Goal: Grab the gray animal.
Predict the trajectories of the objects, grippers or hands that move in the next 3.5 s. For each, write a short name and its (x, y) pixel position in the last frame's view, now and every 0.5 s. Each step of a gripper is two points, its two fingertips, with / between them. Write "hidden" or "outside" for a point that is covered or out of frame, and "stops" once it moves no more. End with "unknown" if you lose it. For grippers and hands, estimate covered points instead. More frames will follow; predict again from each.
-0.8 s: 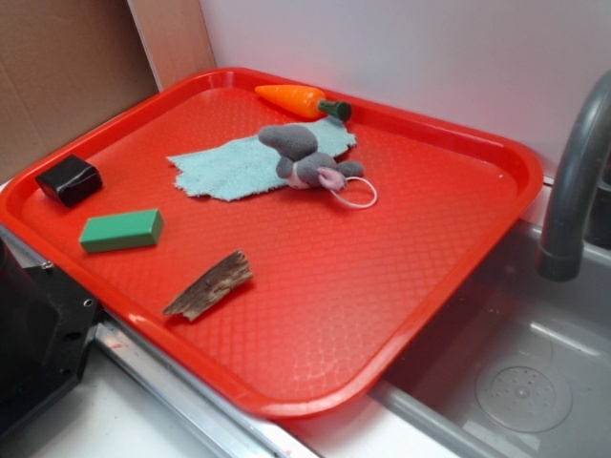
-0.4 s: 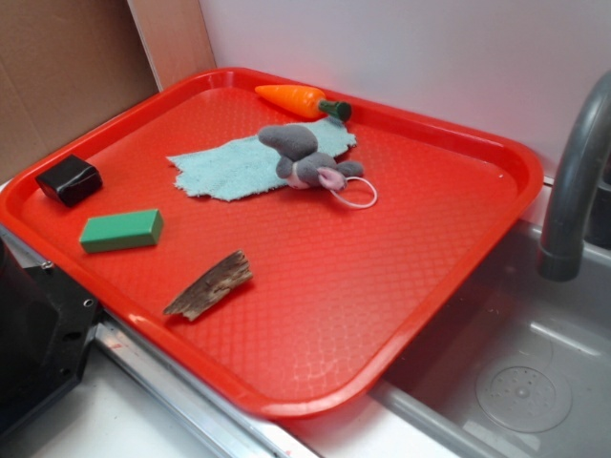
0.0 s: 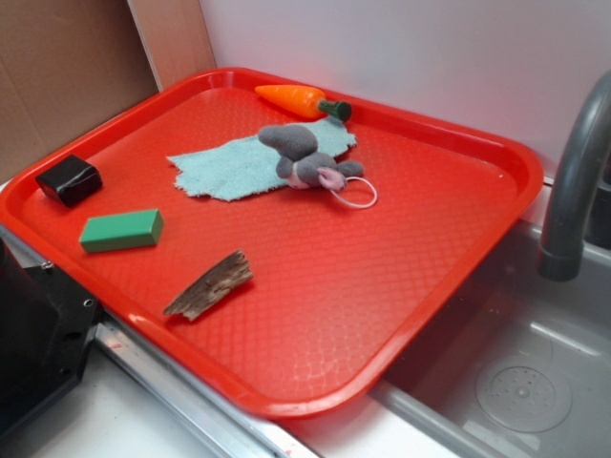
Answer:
gray plush animal: (307, 159) (307, 159) (307, 159) (308, 161) (308, 169) (292, 151) (265, 116) (243, 88)
robot's right gripper: outside (93, 30)/outside (183, 78)/(254, 45) (253, 137)/(319, 113) (278, 166)/(345, 148) (293, 169)/(344, 156) (286, 157)/(324, 147) (220, 61)/(263, 47)

